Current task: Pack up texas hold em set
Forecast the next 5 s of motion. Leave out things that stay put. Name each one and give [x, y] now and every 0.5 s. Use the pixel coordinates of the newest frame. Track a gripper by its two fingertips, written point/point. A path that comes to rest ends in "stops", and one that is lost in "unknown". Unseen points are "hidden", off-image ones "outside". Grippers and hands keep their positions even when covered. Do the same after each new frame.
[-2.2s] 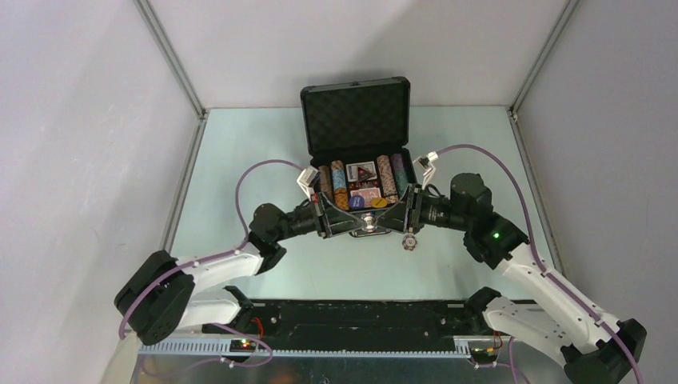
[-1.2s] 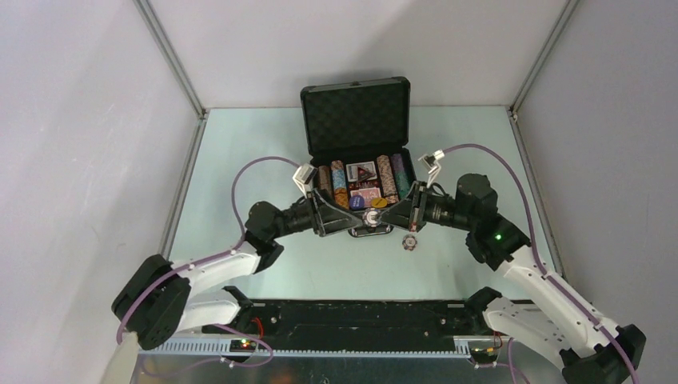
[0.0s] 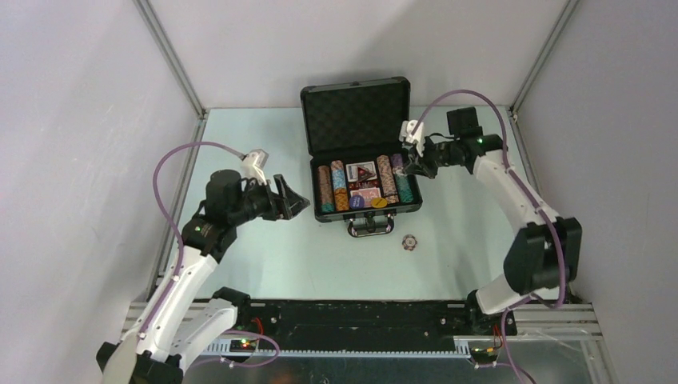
pink poker chip: [398, 171] [398, 185] [397, 189] [396, 193] [394, 197] stops
robot's right gripper: [403, 169]/[403, 169] [401, 183]/[401, 183] [398, 192]/[398, 192] [398, 194]/[398, 194] [398, 195]/[398, 195] [396, 195]/[396, 195] [396, 196]/[396, 196] [395, 198]/[395, 193] [393, 197]/[393, 184] [393, 195]/[396, 178] [381, 184]/[401, 161]

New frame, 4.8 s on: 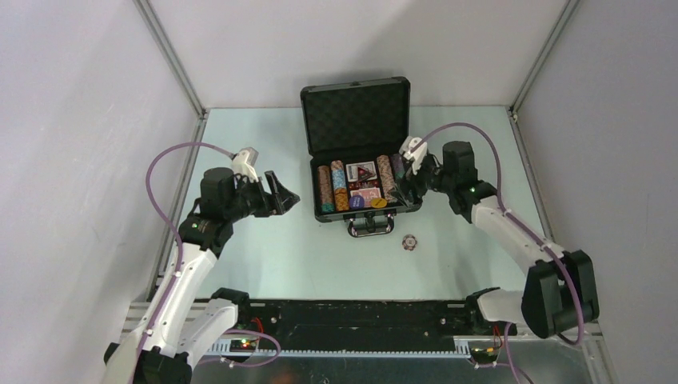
robot's left gripper: [278, 198]/[297, 197] [278, 198]/[297, 197] [277, 198]/[296, 196] [276, 198]/[295, 196] [276, 198]/[295, 196] [276, 198]/[295, 195] [276, 197]/[295, 195] [276, 197]/[295, 195] [276, 198]/[295, 196] [283, 199]/[300, 195] [327, 207]/[338, 201]
robot's right gripper: [389, 191]/[404, 166] [395, 171]/[419, 160] [414, 194]/[442, 197] [408, 224]/[436, 229] [398, 244]/[421, 246] [402, 240]/[419, 242] [403, 241]/[418, 242] [402, 241]/[415, 242] [404, 242]/[416, 242] [402, 235]/[415, 234] [380, 225]/[392, 218]

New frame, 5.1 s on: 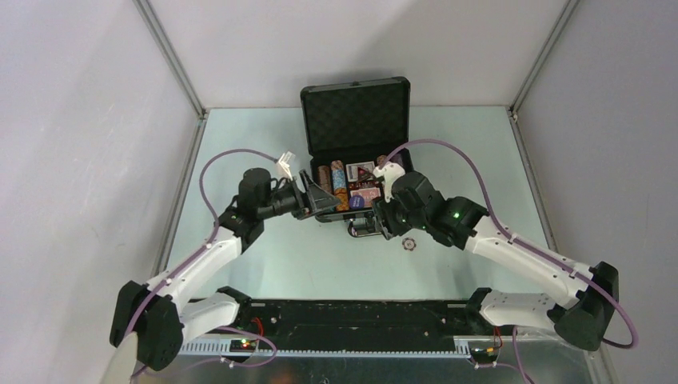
pink poker chip: hidden [389, 275] [401, 300] [404, 306] stops
robot's left gripper: [330, 207]/[340, 201] [350, 210]/[356, 206] [336, 211]/[343, 205] stops
robot's right gripper: [377, 226]/[389, 218] [368, 221]/[378, 210] [391, 225]/[415, 215] [397, 271]/[424, 270] [389, 302]/[416, 301] [390, 307]/[413, 306] [393, 307]/[413, 307] [394, 303]/[416, 301] [393, 303]/[413, 301] [393, 304]/[407, 302] [394, 302]/[407, 301]

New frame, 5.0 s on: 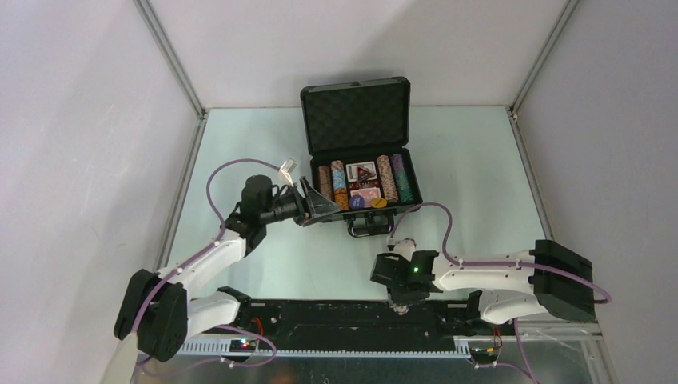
pink poker chip: [400, 308] [400, 308] [401, 307] [401, 307] [401, 307] [400, 305] [399, 304] [399, 304] [397, 304] [387, 302] hidden

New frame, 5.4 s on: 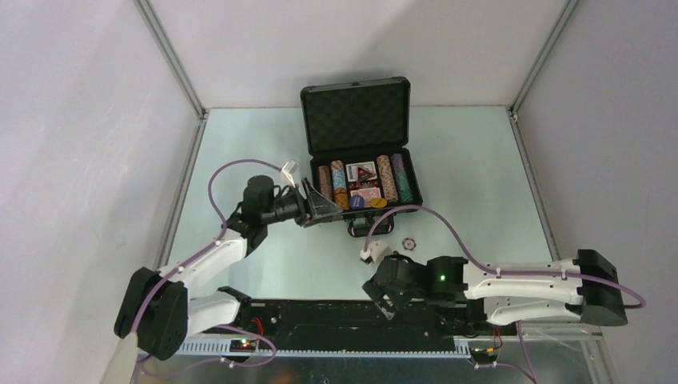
robot's left gripper: [333, 215]/[341, 209] [332, 213]/[339, 207] [332, 213]/[339, 207] [328, 210]/[335, 204] [328, 210]/[335, 204] [327, 210]/[334, 204] [309, 198]/[317, 192] [298, 199]/[308, 193] stops
robot's right gripper: [378, 305]/[395, 285] [377, 311]/[379, 284] [383, 317]/[381, 294] [387, 312]/[386, 293] [387, 301]/[387, 298] [385, 288]/[385, 288] [399, 219]/[399, 219] [400, 193]/[400, 193] [393, 195]/[393, 195] [395, 198]/[395, 198] [398, 198]/[398, 198]

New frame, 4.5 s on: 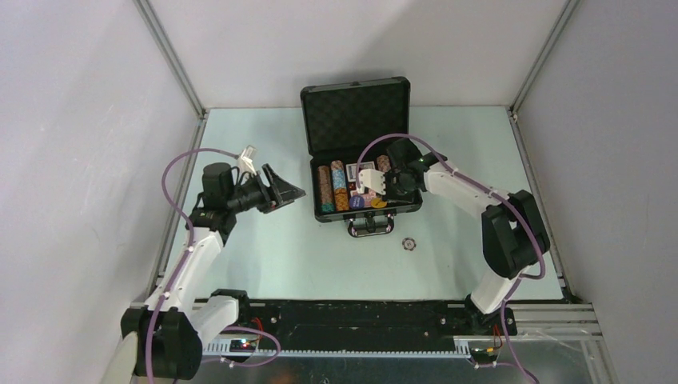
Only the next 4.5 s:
robot's right gripper: [395, 198]/[395, 198] [398, 198]/[398, 198] [395, 199]/[395, 198] [393, 197]/[393, 191] [392, 193]/[394, 184] [390, 199]/[409, 191] [404, 217]/[432, 222] [401, 236]/[424, 240] stops

